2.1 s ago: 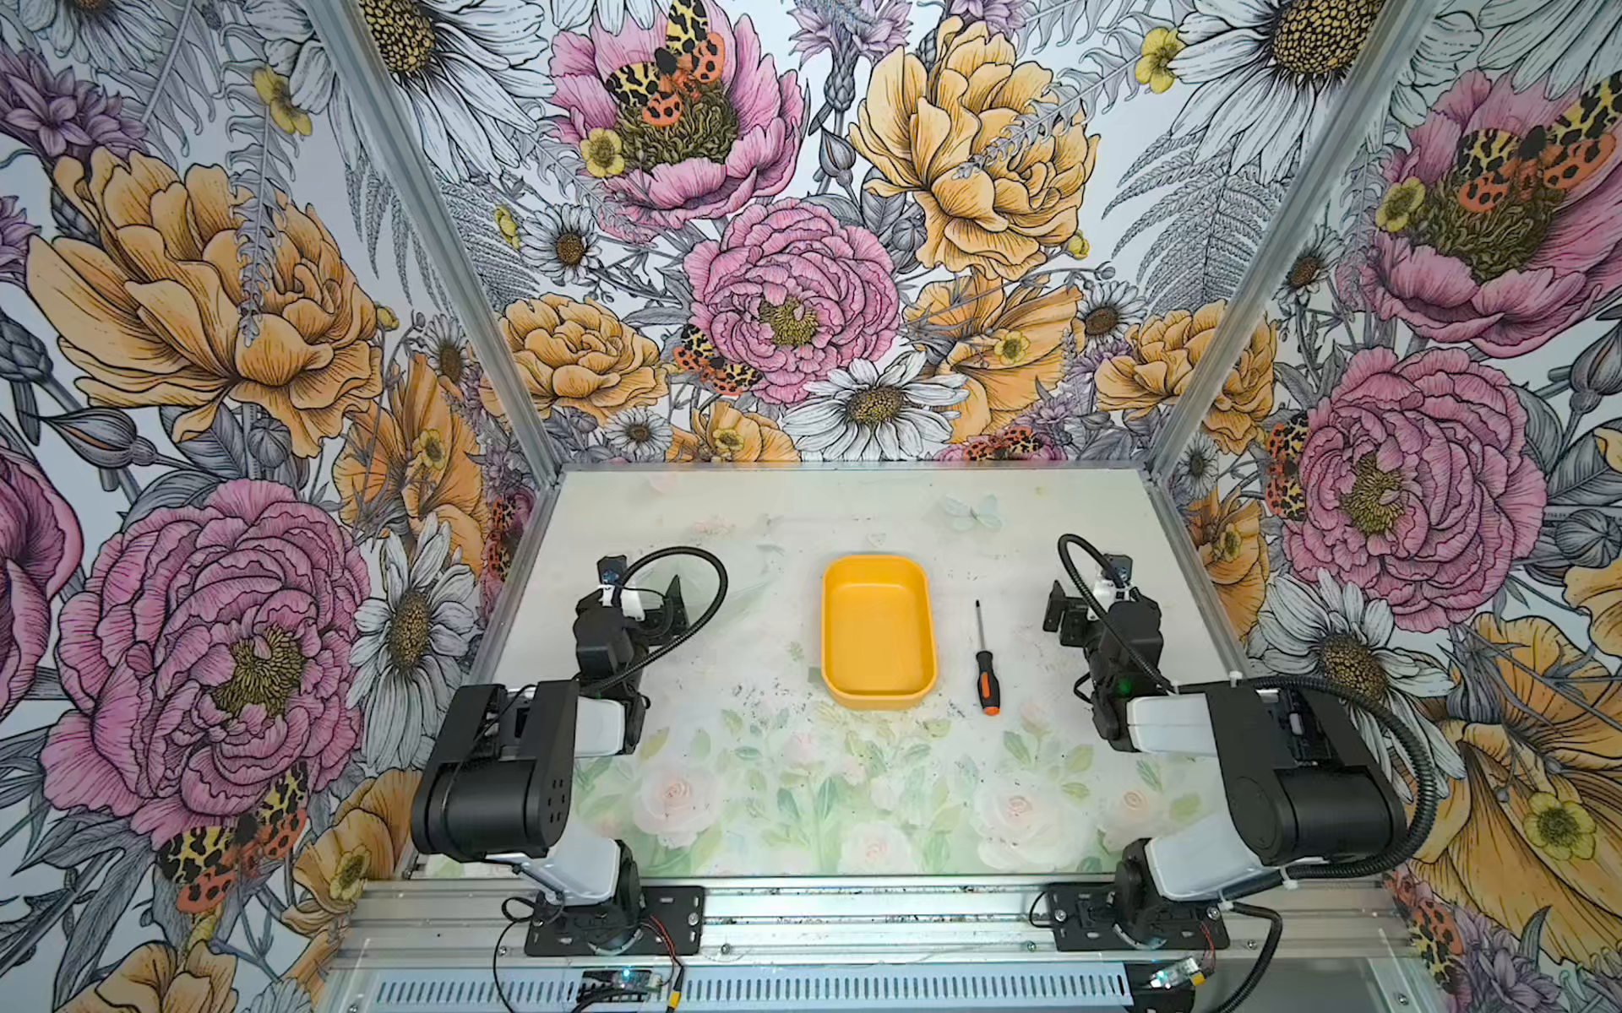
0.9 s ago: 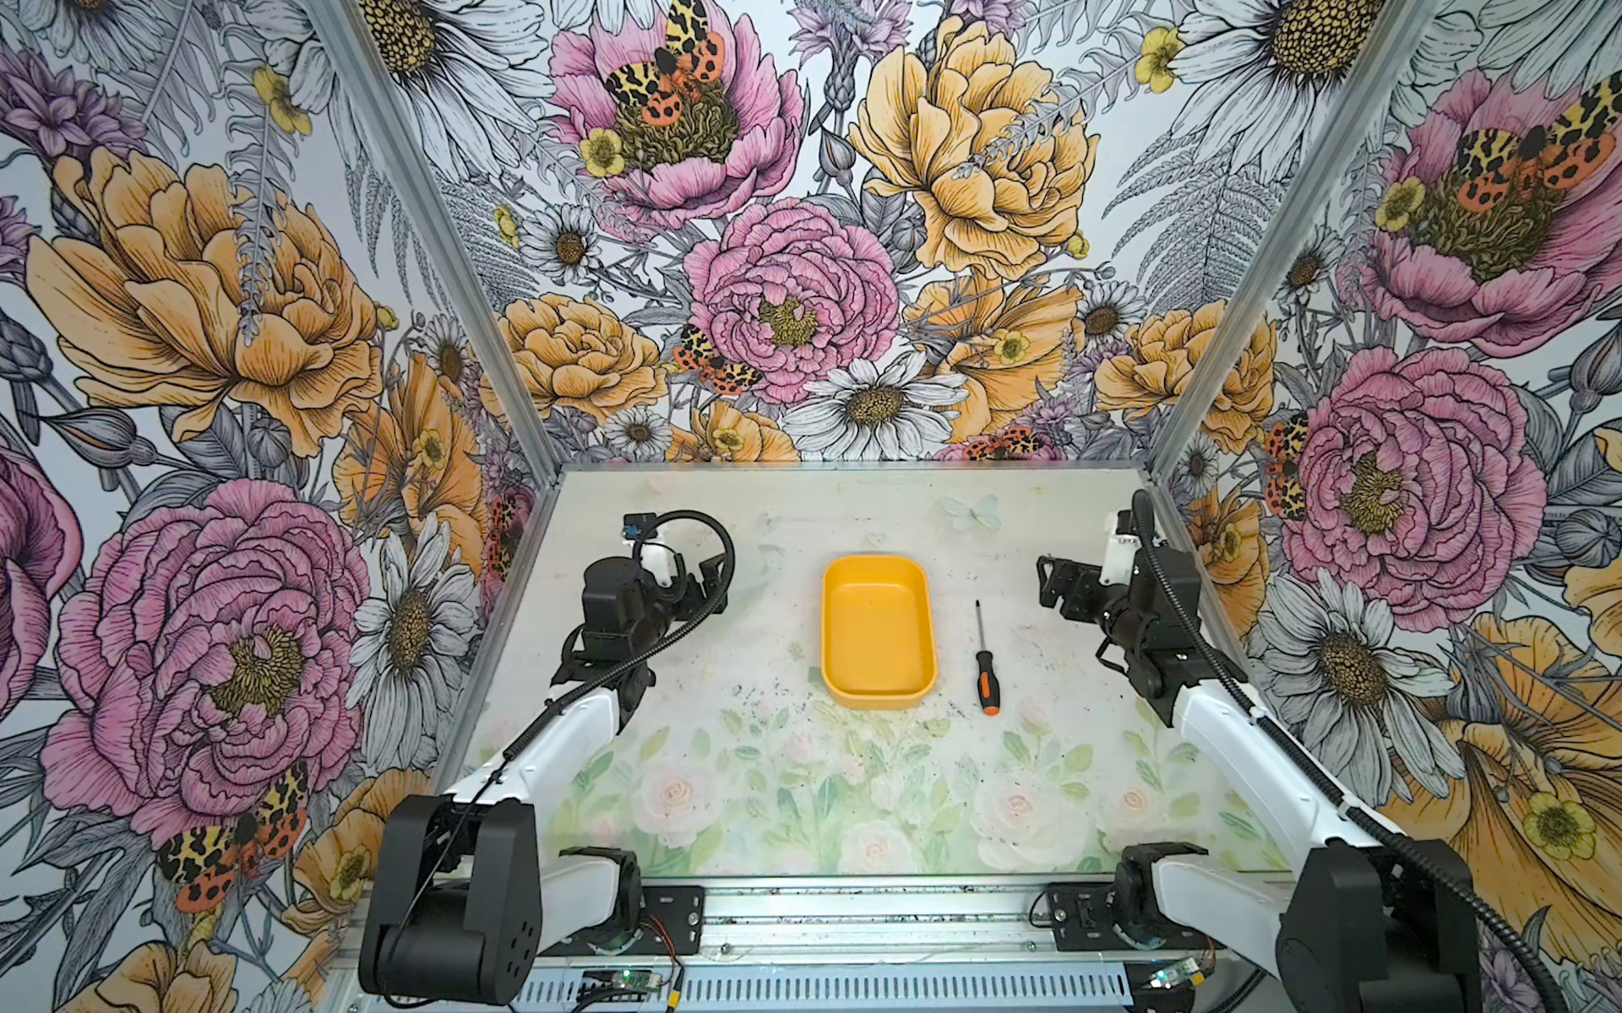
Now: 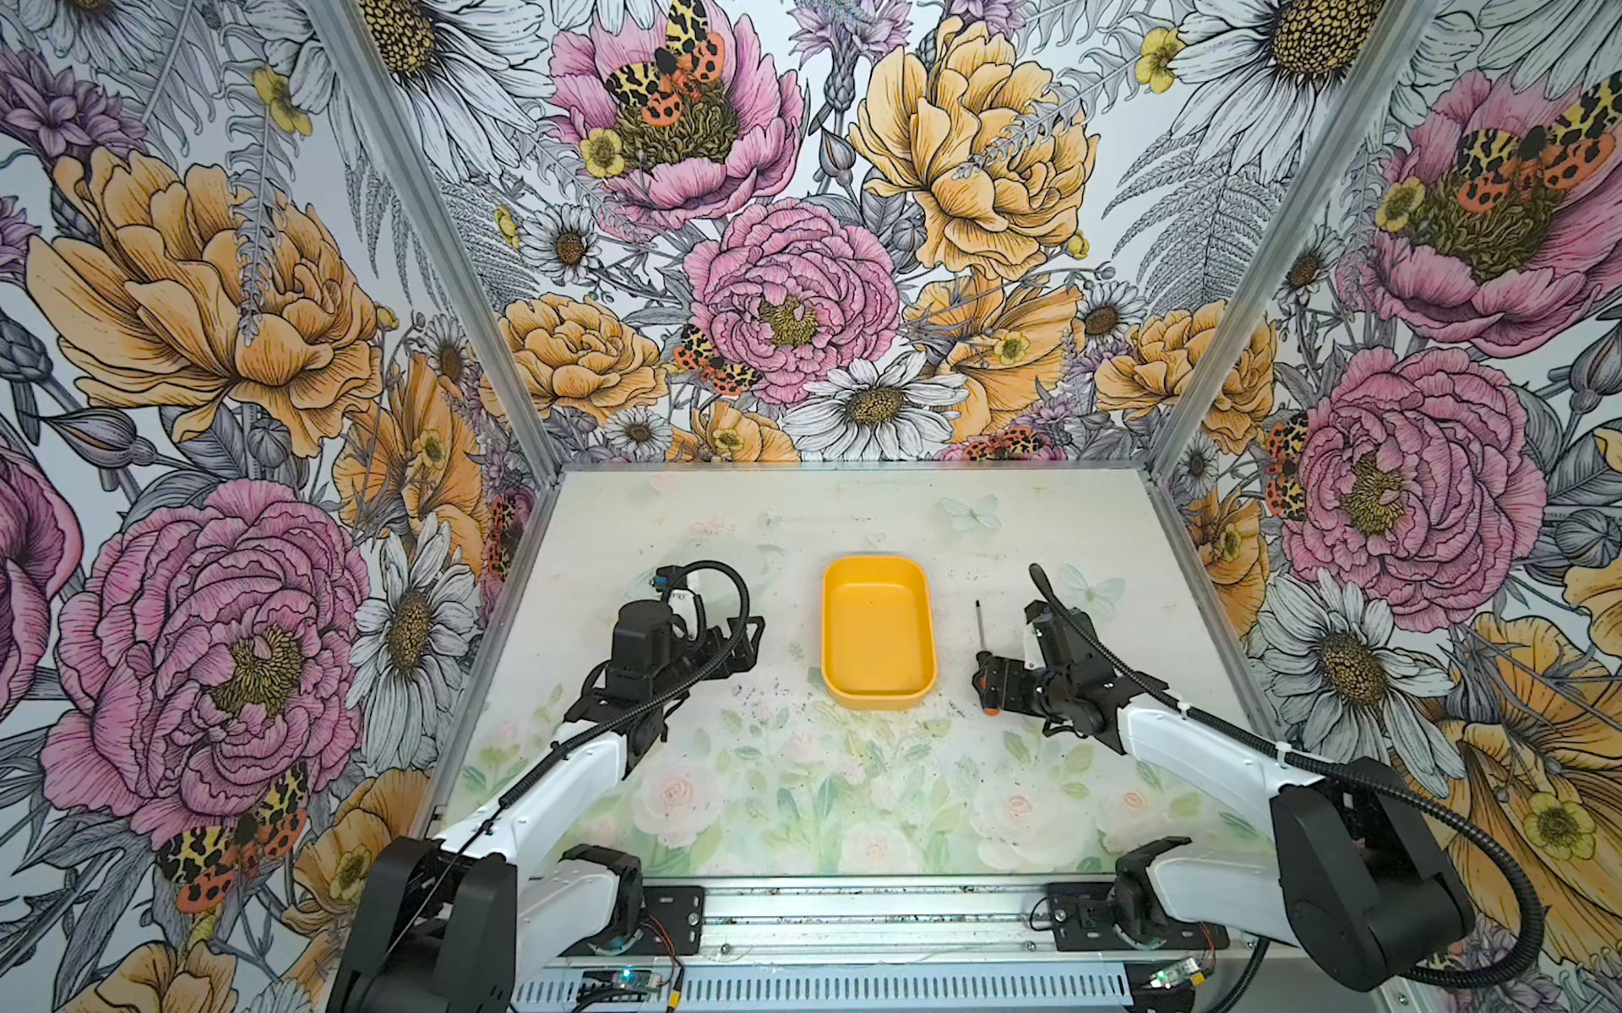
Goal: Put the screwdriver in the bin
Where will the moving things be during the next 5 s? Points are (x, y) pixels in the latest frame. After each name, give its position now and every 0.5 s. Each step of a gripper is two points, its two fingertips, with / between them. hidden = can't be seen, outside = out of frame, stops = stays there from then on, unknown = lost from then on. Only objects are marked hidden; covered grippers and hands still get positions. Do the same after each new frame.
screwdriver with black and orange handle: (986, 658) (986, 658) (985, 658) (983, 658) (980, 617) (945, 587) (889, 583) (884, 603) (884, 626) stops
right gripper: (976, 694)/(981, 661) (972, 691)/(982, 661) (978, 687)/(990, 666) (978, 681)/(996, 674) (974, 642)/(991, 634) (935, 614)/(954, 608) (877, 613)/(897, 608) (869, 633)/(892, 628) (872, 656)/(892, 651) stops

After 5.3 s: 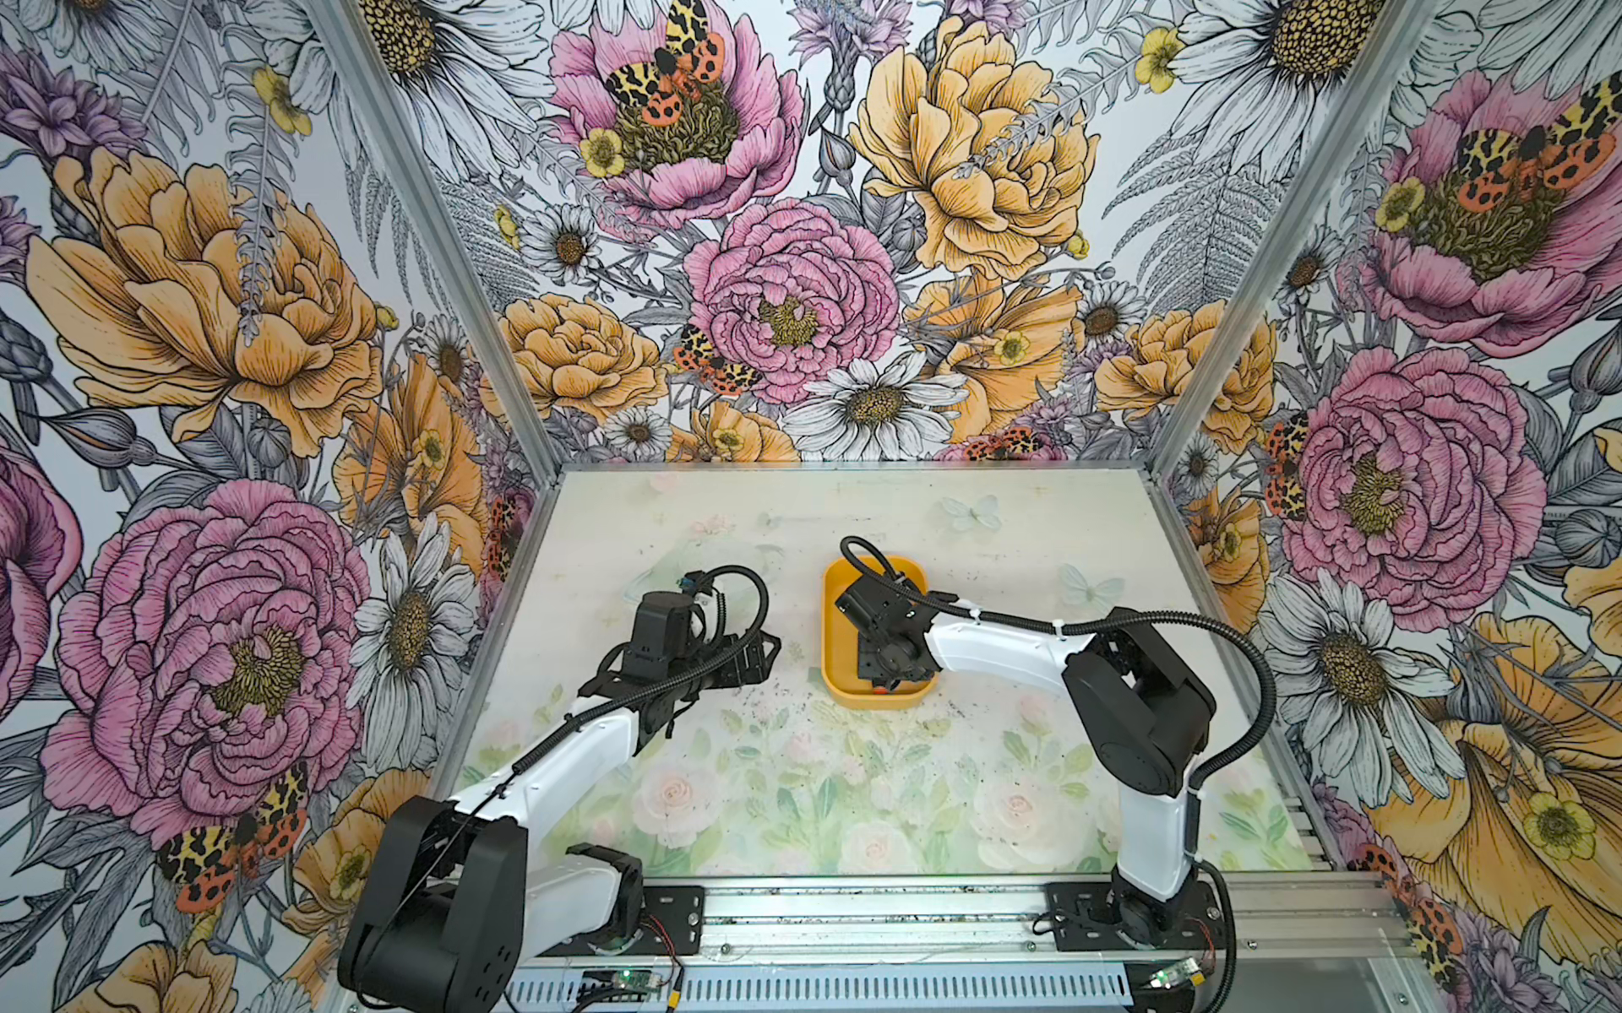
left gripper: (750, 638)/(781, 643) (747, 627)/(777, 632) (719, 603)/(753, 604) (668, 584)/(708, 582) (646, 585)/(687, 582) stops
right gripper: (869, 666)/(902, 658) (895, 633)/(906, 608) (969, 613)/(976, 585) (1054, 609)/(1076, 594) (1062, 602)/(1096, 600) (1062, 594)/(1099, 596) stops

